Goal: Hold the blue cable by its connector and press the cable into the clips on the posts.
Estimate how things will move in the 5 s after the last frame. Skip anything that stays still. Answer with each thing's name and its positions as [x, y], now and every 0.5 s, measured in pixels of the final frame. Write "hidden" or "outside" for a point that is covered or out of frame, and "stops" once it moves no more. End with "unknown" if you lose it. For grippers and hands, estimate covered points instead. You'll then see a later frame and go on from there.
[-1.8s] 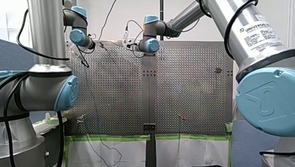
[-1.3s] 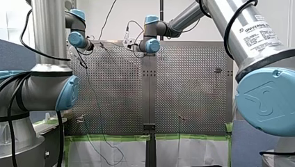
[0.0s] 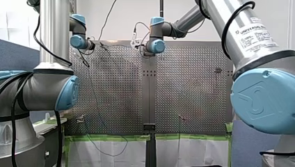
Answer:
robot's left gripper: [92, 45] [92, 45] [92, 45] [92, 47] [92, 50] [94, 51] [95, 40] [96, 43] stops
robot's right gripper: [138, 46] [142, 49] stops

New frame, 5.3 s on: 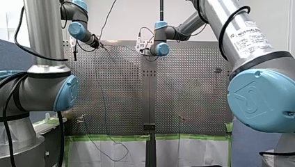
robot's left gripper: [97, 43] [97, 44] [99, 45] [106, 46] [108, 40] [115, 45] [117, 48] [109, 48] [112, 46] stops

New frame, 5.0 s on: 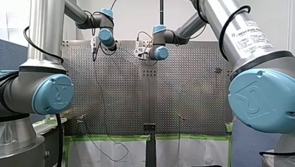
blue cable: [104, 102] [104, 102] [104, 102] [105, 101] [106, 100] [107, 100] [110, 100] [112, 100] [114, 100] [117, 99] [118, 99]
robot's left gripper: [113, 47] [113, 48] [116, 59] [118, 64] [120, 75] [123, 93] [129, 104] [140, 109] [151, 111] [156, 119] [155, 133]
robot's right gripper: [141, 55] [140, 56] [141, 63] [147, 71] [150, 87] [156, 99] [162, 111] [169, 126] [177, 129] [187, 128] [193, 128]

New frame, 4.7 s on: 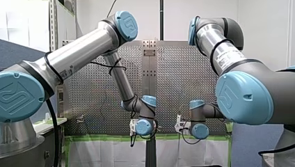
blue cable: [118, 99] [119, 99] [121, 99] [122, 99] [124, 98] [125, 98] stops
robot's left gripper: [155, 125] [156, 137] [162, 134] [167, 126] [170, 132] [174, 125] [174, 124] [176, 123] [175, 121] [175, 124] [175, 123]
robot's right gripper: [189, 128] [195, 128] [200, 126] [201, 122] [202, 122] [207, 124] [210, 122] [213, 122] stops

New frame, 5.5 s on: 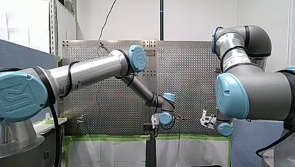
robot's left gripper: [171, 118] [169, 117] [170, 117] [168, 120] [171, 127] [181, 123] [180, 118] [180, 124] [181, 121] stops

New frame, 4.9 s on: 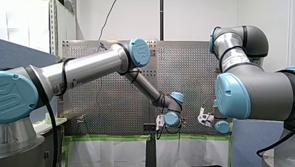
robot's left gripper: [179, 123] [179, 113] [177, 104] [179, 97] [175, 92] [171, 86] [166, 82] [159, 74] [154, 89] [150, 95] [149, 97]
robot's right gripper: [209, 117] [211, 117] [211, 117] [210, 117] [209, 117] [208, 117] [208, 117] [207, 117] [207, 109] [208, 99] [208, 96]

